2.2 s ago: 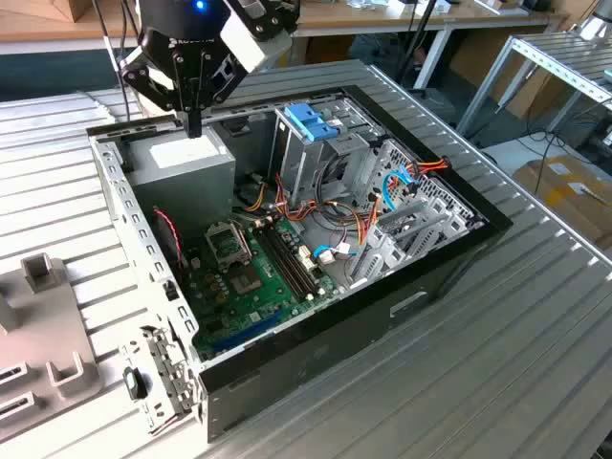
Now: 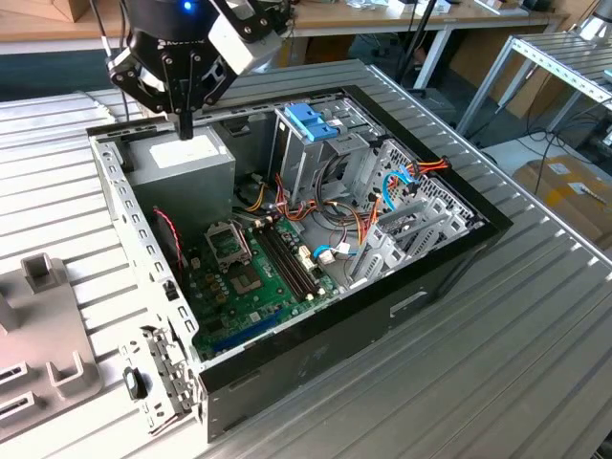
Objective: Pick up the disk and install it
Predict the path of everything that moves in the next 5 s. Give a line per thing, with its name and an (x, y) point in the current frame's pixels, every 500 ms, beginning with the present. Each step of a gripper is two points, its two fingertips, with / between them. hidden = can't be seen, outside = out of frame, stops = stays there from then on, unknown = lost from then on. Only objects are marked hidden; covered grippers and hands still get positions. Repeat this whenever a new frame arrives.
gripper: (187, 139)/(186, 139) (185, 139)/(185, 139) (184, 139)/(184, 139) (183, 140)/(183, 140) (183, 140)/(182, 140) (181, 140)/(181, 140) (180, 140)/(180, 140) (180, 140)/(179, 140) (178, 141)/(178, 141) (175, 141)/(174, 141) (172, 142)/(172, 142)

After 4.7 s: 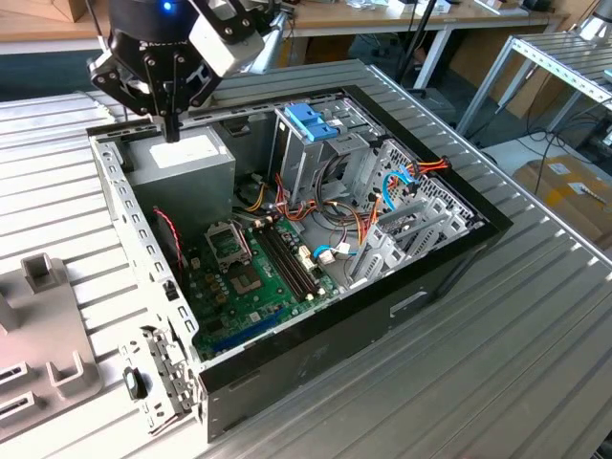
gripper: (174, 142)/(173, 142) (171, 142)/(170, 143) (168, 143)/(167, 143) (163, 144)/(163, 144) (158, 145)/(158, 145) (154, 146)/(154, 146) (150, 148)/(149, 148) (145, 149)/(145, 149) (145, 149)/(144, 149) stops

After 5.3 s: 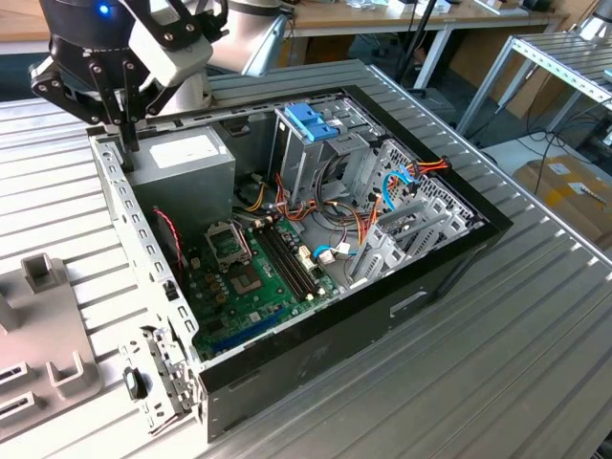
gripper: (133, 152)/(132, 152) (124, 153)/(124, 154) (114, 156)/(114, 156) (105, 158)/(104, 158) (103, 158)/(103, 159) (103, 158)/(103, 159) (103, 158)/(102, 159) (98, 160)/(98, 160) (94, 161)/(93, 161) (91, 161)/(90, 162) (87, 162)/(86, 162)

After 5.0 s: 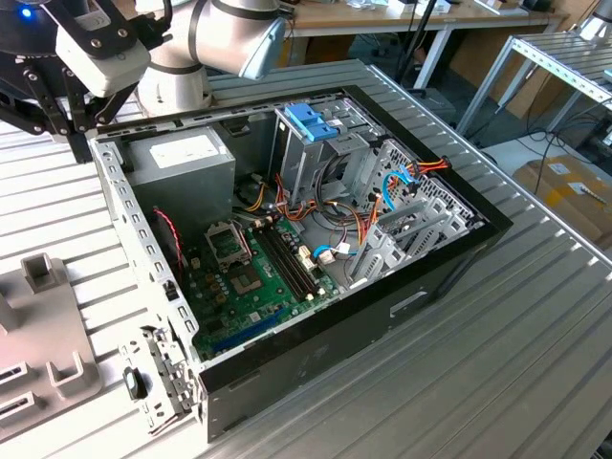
gripper: (87, 162)/(86, 162) (82, 164)/(81, 164) (73, 166)/(72, 166) (64, 168)/(63, 168) (51, 171)/(50, 171) (40, 174)/(39, 174) (25, 177)/(24, 178) (8, 181)/(7, 182) outside outside outside

